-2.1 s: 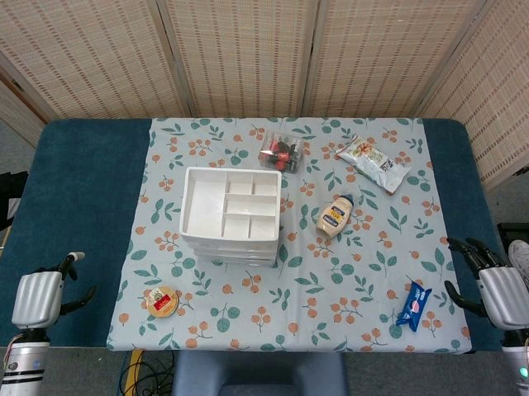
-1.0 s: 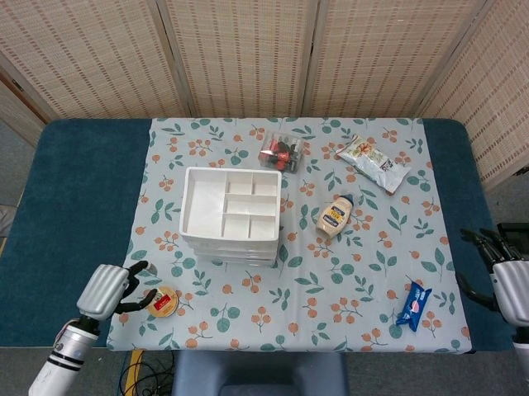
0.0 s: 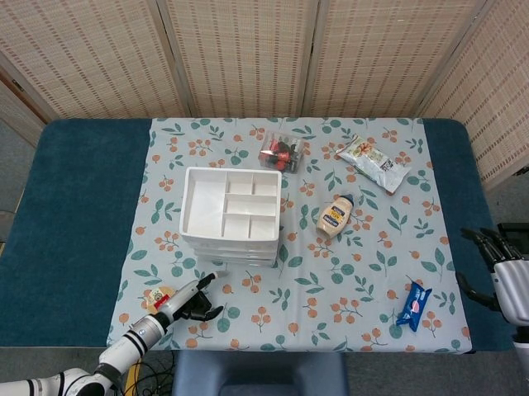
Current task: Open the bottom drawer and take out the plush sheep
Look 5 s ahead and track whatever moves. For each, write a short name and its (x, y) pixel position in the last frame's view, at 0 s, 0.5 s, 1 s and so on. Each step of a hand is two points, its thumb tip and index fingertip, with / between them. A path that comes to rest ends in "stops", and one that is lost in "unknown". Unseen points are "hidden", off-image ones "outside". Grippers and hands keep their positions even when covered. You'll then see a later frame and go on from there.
left robot hand: (222, 307)/(225, 273) (233, 300)/(231, 270) (240, 292)/(235, 266) (243, 289)/(242, 265) (245, 287)/(245, 265) (244, 282)/(241, 262) (247, 280)/(243, 261) (249, 279)/(245, 261) (246, 282)/(246, 265) (242, 288)/(245, 271) (238, 290)/(240, 269)

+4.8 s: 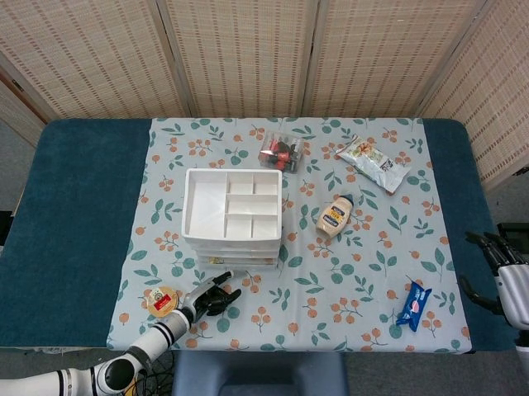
tan plush sheep keychain: (261, 254) (261, 254) (261, 254) (261, 254) (261, 255) (261, 258) (261, 266) (261, 274) (263, 279) stops
clear plastic drawer: (237, 251) (237, 251) (237, 251) (237, 251) (237, 251) (237, 255) (236, 266) (238, 275) (239, 279) stops
left robot hand: (240, 290)/(242, 273) (236, 290)/(237, 262) (234, 287)/(233, 260) (236, 288)/(234, 260) (236, 289)/(232, 262) (236, 292)/(231, 266) (234, 305)/(233, 279) (235, 316)/(235, 289) (235, 323)/(237, 294) (236, 328)/(241, 295) (236, 321)/(250, 292)

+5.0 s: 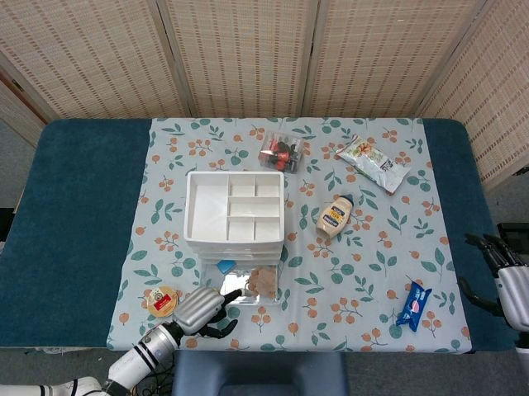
tan plush sheep keychain: (263, 282) (263, 282) (263, 282) (263, 282) (255, 283) (247, 284) stops
left robot hand: (236, 321)/(250, 292) (241, 307)/(260, 286) (246, 303)/(263, 283) (252, 301)/(267, 282) (245, 299)/(259, 281) (233, 297)/(247, 280) (229, 295)/(243, 278) (239, 304)/(248, 275) (243, 303)/(254, 278) (244, 297)/(260, 283) (243, 293)/(260, 282)

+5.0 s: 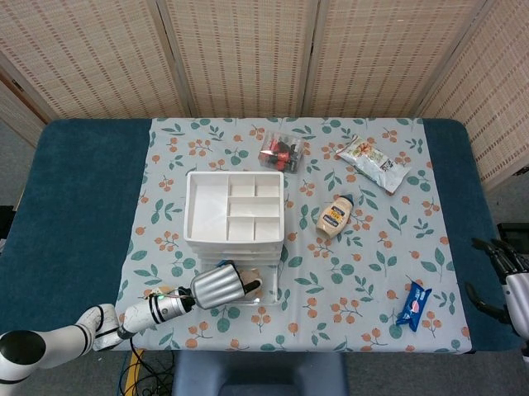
tan plush sheep keychain: (246, 285) (246, 285) (247, 285) (248, 285) (249, 285) (247, 285) (246, 285) (246, 286) (246, 286) (238, 284) (214, 280)
left robot hand: (243, 293)/(260, 282) (242, 291)/(258, 280) (244, 291)/(260, 281) (245, 292)/(261, 282) (247, 292)/(262, 283) (247, 292)/(260, 283) (246, 291)/(256, 283) (246, 291)/(255, 285) (244, 290)/(253, 283) (233, 287)/(241, 278) (204, 285)/(213, 271)

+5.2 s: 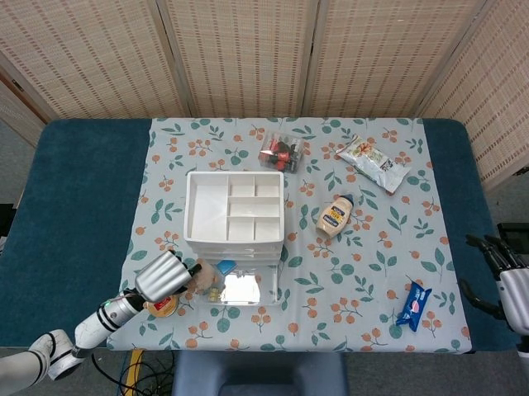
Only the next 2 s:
tan plush sheep keychain: (201, 277) (174, 267) (176, 257) stops
left robot hand: (189, 285)/(199, 268) (164, 279)/(174, 253) (144, 273)/(148, 233) (101, 277)/(88, 231) (81, 293)/(60, 250)
right robot hand: (461, 280)/(466, 237) (463, 282)/(468, 238) (465, 283)/(470, 240) (466, 282)/(471, 240) (454, 287)/(457, 245)

